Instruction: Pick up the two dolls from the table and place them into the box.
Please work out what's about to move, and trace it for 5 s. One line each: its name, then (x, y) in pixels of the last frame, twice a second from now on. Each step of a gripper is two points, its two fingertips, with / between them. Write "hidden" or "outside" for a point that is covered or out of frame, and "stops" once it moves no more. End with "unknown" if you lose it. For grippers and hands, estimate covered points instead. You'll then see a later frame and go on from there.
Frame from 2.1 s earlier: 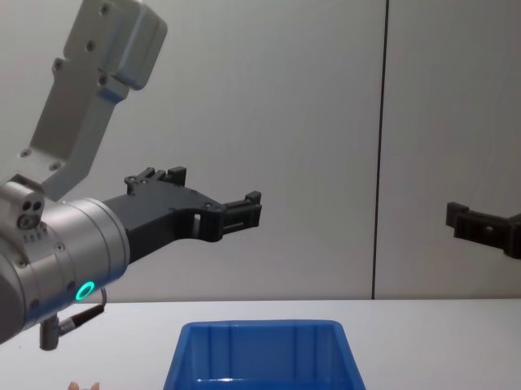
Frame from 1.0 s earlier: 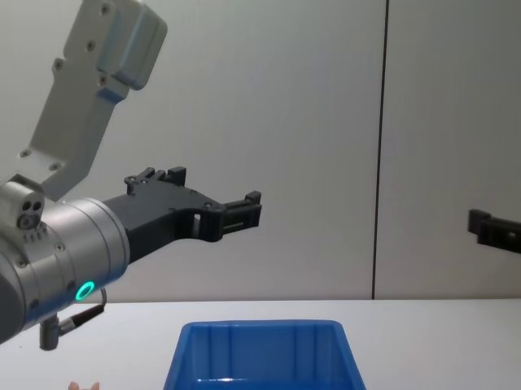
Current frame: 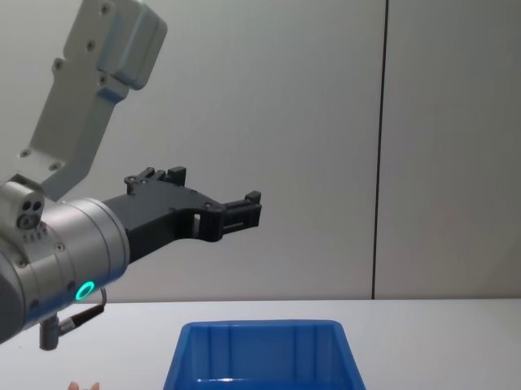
brown toy lion: hidden hidden hidden hidden (496, 315) (444, 300) (358, 274) hidden hidden hidden hidden
robot's right gripper: outside outside outside outside (512, 369)/outside (442, 293)/(467, 284) (348, 282)/(372, 271) (284, 322)/(328, 296) (299, 322)/(355, 290) (368, 345)/(422, 314) outside/(463, 367)

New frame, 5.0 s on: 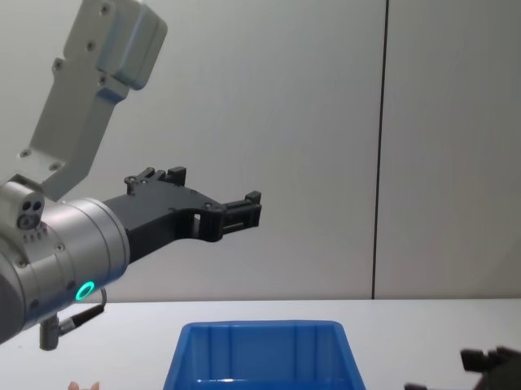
round blue toy: hidden hidden hidden hidden hidden (395, 339) (348, 305) hidden hidden hidden hidden
robot's left gripper: (183, 177)/(252, 201) (183, 177)/(252, 201) (183, 177)/(252, 201) (183, 177)/(252, 201) (183, 177)/(252, 201) (183, 177)/(252, 201) (183, 177)/(252, 201) (183, 177)/(252, 201) (183, 177)/(252, 201) (183, 177)/(252, 202) (143, 203)/(215, 229)
robot's right gripper: outside/(463, 367) outside outside outside outside (386, 337)/(406, 327) (293, 318)/(322, 302) (263, 325)/(317, 293) (327, 299)/(380, 271) (386, 292)/(436, 269) (404, 291)/(455, 270)

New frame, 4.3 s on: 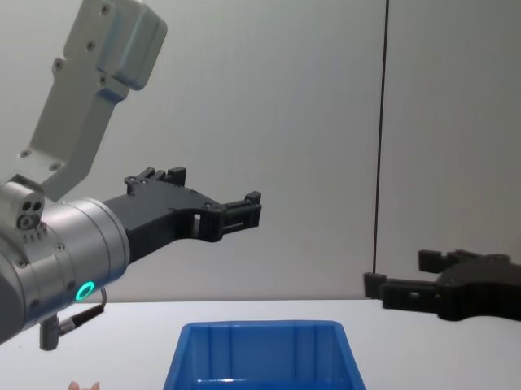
pink toy pig: (83, 388) (83, 388) (83, 388) (83, 388) (83, 388) (84, 388) (87, 386) (92, 372) (175, 286) (212, 375) (213, 381)
robot's left gripper: (183, 177)/(252, 201) (167, 187)/(237, 212) (92, 245)/(167, 270) (27, 338)/(109, 357) outside outside outside outside (154, 298)/(180, 306) (215, 257)/(265, 276) (222, 239)/(290, 266)
robot's right gripper: (368, 293)/(419, 269) (399, 291)/(450, 269) (408, 290)/(459, 270) stops

